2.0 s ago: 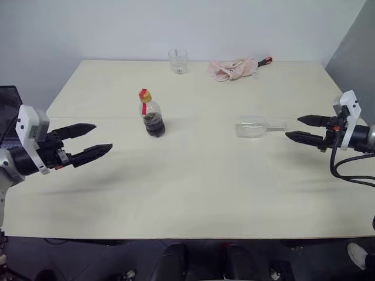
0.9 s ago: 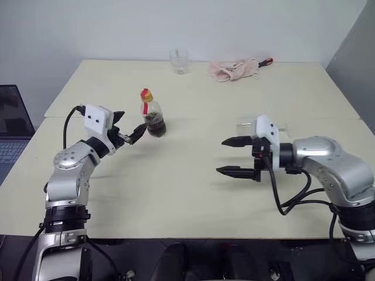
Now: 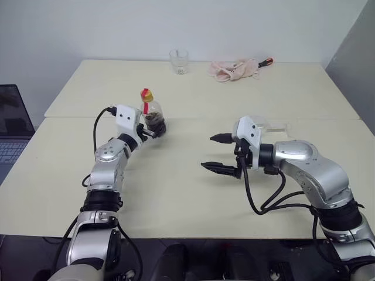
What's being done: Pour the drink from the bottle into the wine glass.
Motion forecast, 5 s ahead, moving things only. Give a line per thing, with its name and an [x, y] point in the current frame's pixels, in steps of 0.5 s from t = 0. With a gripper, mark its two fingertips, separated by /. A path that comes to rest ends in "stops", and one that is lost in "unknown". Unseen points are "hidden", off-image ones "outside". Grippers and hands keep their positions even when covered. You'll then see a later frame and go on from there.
plastic bottle of dark drink: [152, 116] [152, 116] [152, 116] [155, 115] [183, 134] [201, 145] [206, 142] [212, 139] stops
yellow bottle cap with red tape: [146, 95] [146, 95] [146, 95] [148, 95] [182, 113] [203, 124] [210, 121] [217, 118] [218, 118] [213, 118] [215, 117]
left gripper: [141, 111]/[164, 120] [142, 110]/[167, 116] [144, 104]/[170, 109] [147, 105]/[166, 108] [185, 127]/[196, 136] [209, 137]/[217, 149] [213, 135]/[221, 145] [217, 132]/[225, 142] stops
right gripper: [210, 138]/[200, 164] [213, 138]/[204, 163] [214, 138]/[205, 163] [216, 133]/[205, 156] [216, 124]/[200, 143] [220, 115]/[198, 131] [225, 112]/[203, 124] [230, 108]/[207, 117] [223, 112]/[210, 117] [213, 113]/[204, 121] [219, 109]/[204, 120]

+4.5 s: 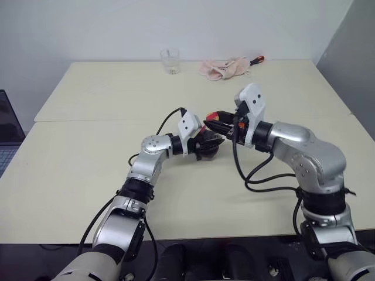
plastic bottle of dark drink: [210, 139] [211, 139] [212, 138] [214, 138] [213, 138] [213, 137] [213, 137] [209, 135] [202, 138] [214, 142] [216, 143]
yellow bottle cap with red tape: [213, 118] [215, 117] [217, 117] [218, 117] [217, 118] [217, 117] [218, 117] [208, 111] [200, 115] [213, 122] [216, 124]
left gripper: [216, 130]/[224, 139] [217, 130]/[226, 140] [218, 130]/[227, 140] [219, 130]/[227, 140] [219, 130]/[227, 140] [219, 129]/[227, 139] [219, 129]/[227, 139] [213, 124]/[223, 133] [207, 127]/[216, 136] [220, 132]/[229, 142] [222, 134]/[230, 144]
right gripper: [212, 114]/[203, 121] [219, 109]/[204, 120] [226, 105]/[206, 119] [233, 104]/[207, 115] [232, 107]/[208, 119] [229, 107]/[207, 118] [223, 111]/[210, 116] [206, 107]/[199, 116] [194, 111]/[192, 122] [212, 93]/[209, 115] [231, 92]/[217, 113]

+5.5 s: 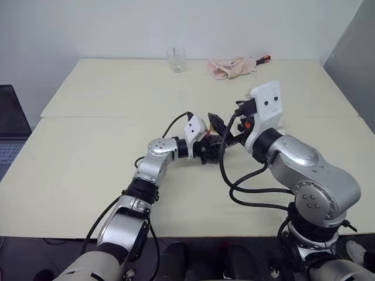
right gripper: [236, 102]/[209, 113] [227, 104]/[202, 114] [227, 104]/[203, 112] [241, 109]/[216, 118] [258, 115]/[233, 125] [241, 108]/[216, 119] [224, 102]/[198, 113] [222, 98]/[194, 107] [220, 99]/[195, 110] [225, 104]/[202, 114] [233, 112]/[211, 124]

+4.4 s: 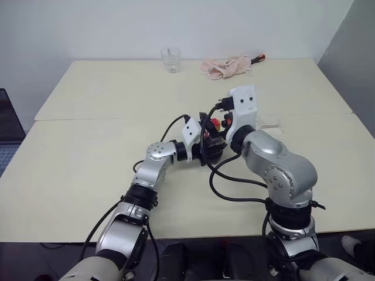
yellow bottle cap with red tape: [214, 124] [214, 124] [213, 124] [213, 124] [212, 122] [211, 121] [211, 121] [210, 120] [212, 118] [228, 105] [289, 133]
right gripper: [223, 102]/[200, 112] [231, 110]/[209, 122] [239, 119]/[218, 132] [234, 121]/[216, 135] [226, 119]/[212, 135] [217, 112]/[207, 130] [212, 109]/[203, 127] [207, 107]/[199, 124] [203, 112]/[199, 122] [218, 100]/[214, 108] [284, 127]/[276, 130]

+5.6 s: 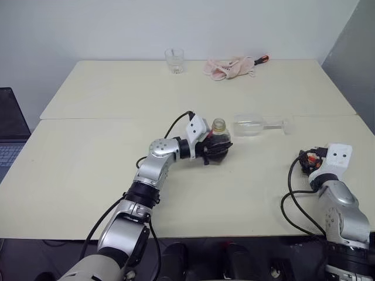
plastic bottle of dark drink: [217, 142] [212, 140] [145, 118] [119, 127] stops
clear wine glass: [259, 126] [259, 126] [259, 126] [259, 126] [259, 126] hidden [259, 126] [259, 126] [259, 126] [236, 125] [213, 123]
left gripper: [224, 133]/[233, 143] [219, 131]/[227, 141] [139, 109]/[156, 113] [108, 117]/[127, 119] [103, 120]/[129, 123] [92, 149]/[119, 150] [175, 149]/[190, 170] [178, 153]/[193, 173] [174, 152]/[190, 170] [166, 147]/[184, 165] [156, 141]/[176, 157]
right gripper: [311, 156]/[301, 158] [299, 114]/[274, 125] [207, 118]/[192, 138] [185, 125]/[171, 148] [186, 124]/[172, 146] [214, 119]/[203, 141] [265, 108]/[260, 124] [269, 114]/[266, 135] [266, 119]/[265, 129] [245, 125]/[242, 129] [219, 128]/[215, 131]

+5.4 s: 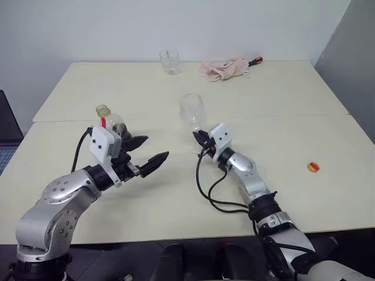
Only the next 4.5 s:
plastic bottle of dark drink: [119, 127] [119, 127] [119, 127] [119, 127] [119, 127] [119, 127] [122, 125] [146, 85] [178, 85] [176, 76]
left gripper: [148, 137]/[169, 152] [131, 148]/[153, 157] [98, 157]/[124, 159] [95, 148]/[121, 150] [105, 131]/[131, 137] [111, 120]/[136, 125] [115, 118]/[134, 122] [141, 80]/[158, 87] [174, 73]/[180, 93] [175, 64]/[171, 84]
right gripper: [199, 131]/[193, 132] [206, 134]/[194, 142] [236, 111]/[224, 131] [217, 95]/[209, 123] [206, 94]/[201, 125] [204, 94]/[199, 125] [212, 95]/[204, 125] [253, 124]/[240, 146] [248, 133]/[230, 152] [252, 126]/[231, 145]

